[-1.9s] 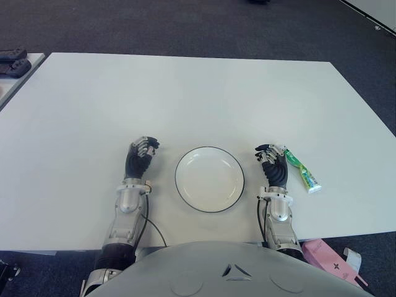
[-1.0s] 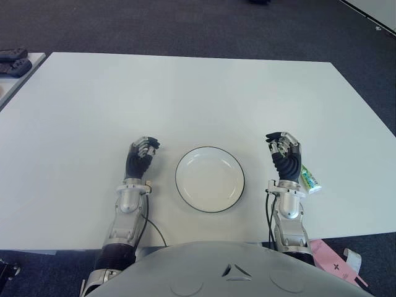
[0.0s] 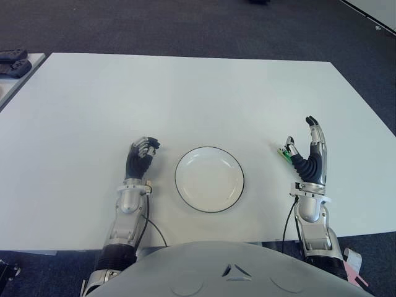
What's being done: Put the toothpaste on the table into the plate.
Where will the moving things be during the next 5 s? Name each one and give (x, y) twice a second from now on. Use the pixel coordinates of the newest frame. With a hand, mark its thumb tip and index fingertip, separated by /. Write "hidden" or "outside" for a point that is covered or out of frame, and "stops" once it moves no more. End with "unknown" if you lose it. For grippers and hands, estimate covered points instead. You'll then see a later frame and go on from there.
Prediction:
green toothpaste tube: (298, 167) (298, 167) (298, 167) (298, 167) (298, 167) (299, 166) (304, 163) (305, 162) (305, 162) (309, 165) (316, 169)
right robot hand: (290, 137)/(308, 118) (290, 139)/(299, 125) (286, 147)/(296, 133) (283, 155)/(292, 140) (280, 163)/(288, 148) (280, 154)/(290, 143) (286, 147)/(297, 138) (286, 144)/(303, 136) (291, 145)/(312, 134) (296, 147)/(311, 138) (298, 159)/(309, 148)

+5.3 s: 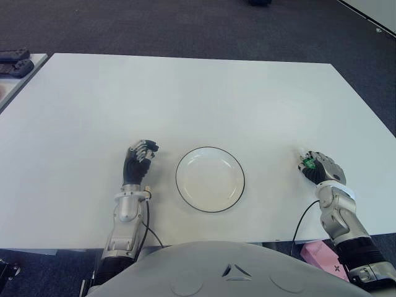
green toothpaste tube: (319, 171) (320, 172) (321, 170) (326, 167) (330, 163) (331, 162) (326, 160) (318, 158) (304, 151) (286, 141) (262, 139)
right robot hand: (300, 166)/(308, 155) (302, 167)/(307, 155) (304, 167)/(308, 154) (309, 164)/(312, 152) (315, 160)/(316, 150) (316, 159)/(317, 150) (310, 157)/(312, 148) (302, 155)/(303, 144) (287, 147)/(285, 136) (268, 137)/(262, 126) (245, 141)/(236, 129)

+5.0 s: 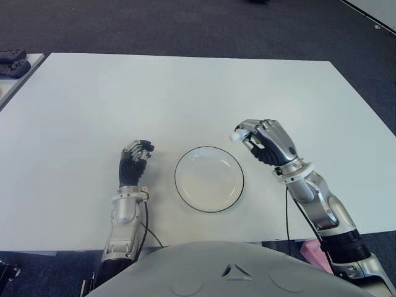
green toothpaste tube: (262, 139) (246, 146) (230, 152) (218, 157) (213, 158) (210, 162) stops
right robot hand: (245, 141)/(236, 129) (228, 147)/(220, 138) (212, 153)/(205, 146) (202, 159)/(195, 150) (202, 163)/(193, 148) (201, 171)/(187, 143) (201, 172)/(189, 139) (204, 170)/(196, 130) (215, 160)/(216, 118) (230, 148)/(246, 113) (253, 129)/(260, 118)

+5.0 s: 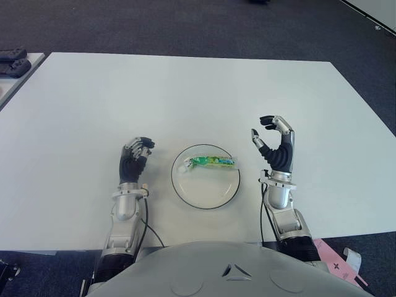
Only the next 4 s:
right robot hand: (253, 129)/(260, 118) (259, 135)/(260, 128) (264, 141)/(259, 137) (261, 148)/(256, 143) (257, 151)/(252, 146) (253, 152)/(248, 146) stops

